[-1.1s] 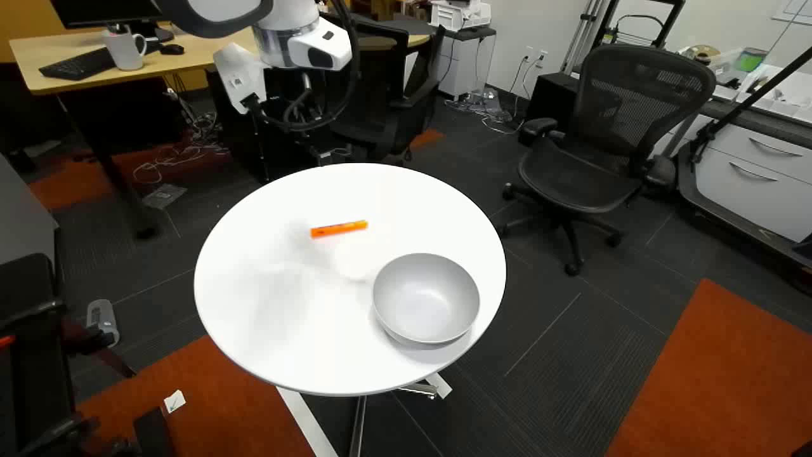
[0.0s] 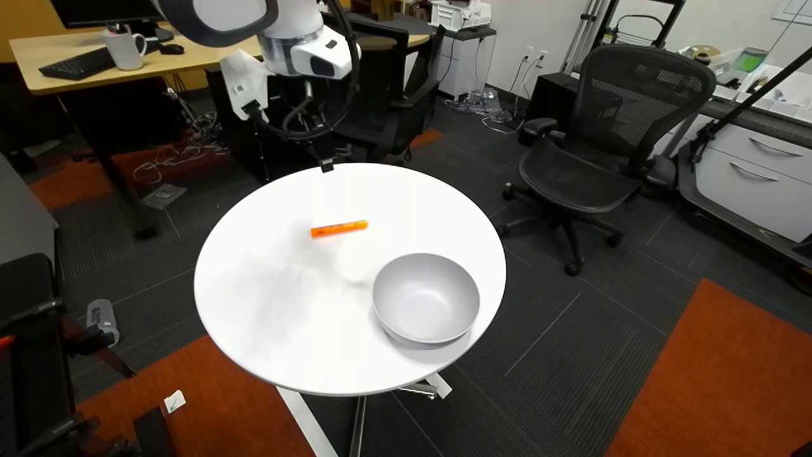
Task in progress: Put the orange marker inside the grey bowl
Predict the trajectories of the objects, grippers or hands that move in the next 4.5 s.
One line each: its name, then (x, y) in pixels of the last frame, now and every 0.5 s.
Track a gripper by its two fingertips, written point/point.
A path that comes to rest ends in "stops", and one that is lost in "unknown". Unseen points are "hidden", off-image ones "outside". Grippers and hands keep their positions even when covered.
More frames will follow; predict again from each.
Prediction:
orange marker: (339, 228) (339, 228) (339, 228) (340, 229) (342, 229) (354, 230) (388, 230) (423, 230) (429, 274) (419, 319)
gripper: (329, 168)/(315, 141) (334, 199)/(325, 172) (343, 224)/(338, 199) (344, 235)/(340, 213) (343, 233)/(342, 227) (355, 223)/(354, 218) (397, 186)/(397, 179) (431, 209)/(433, 201) (441, 254)/(445, 244) (433, 265)/(449, 232)

